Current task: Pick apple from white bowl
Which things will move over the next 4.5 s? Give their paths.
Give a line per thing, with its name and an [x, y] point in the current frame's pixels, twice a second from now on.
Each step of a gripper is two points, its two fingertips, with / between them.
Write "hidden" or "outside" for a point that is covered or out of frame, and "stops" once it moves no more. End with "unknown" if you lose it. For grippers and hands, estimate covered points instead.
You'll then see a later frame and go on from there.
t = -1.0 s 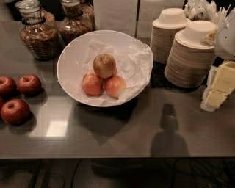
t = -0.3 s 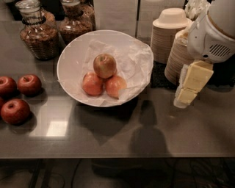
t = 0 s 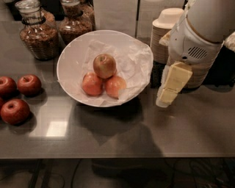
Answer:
red-green apple: [105, 66] [105, 66] [105, 66] [105, 66] [104, 66] [104, 66] [104, 66] [104, 66] [104, 66] [108, 58]
robot gripper with yellow fingers: [162, 105]/[160, 42] [151, 103]/[151, 40] [140, 97]/[142, 37] [119, 89]/[127, 36] [108, 87]/[120, 41] [102, 87]/[113, 45] [101, 82]/[108, 52] [99, 77]/[104, 59] [99, 77]/[104, 60] [105, 70]/[109, 50]

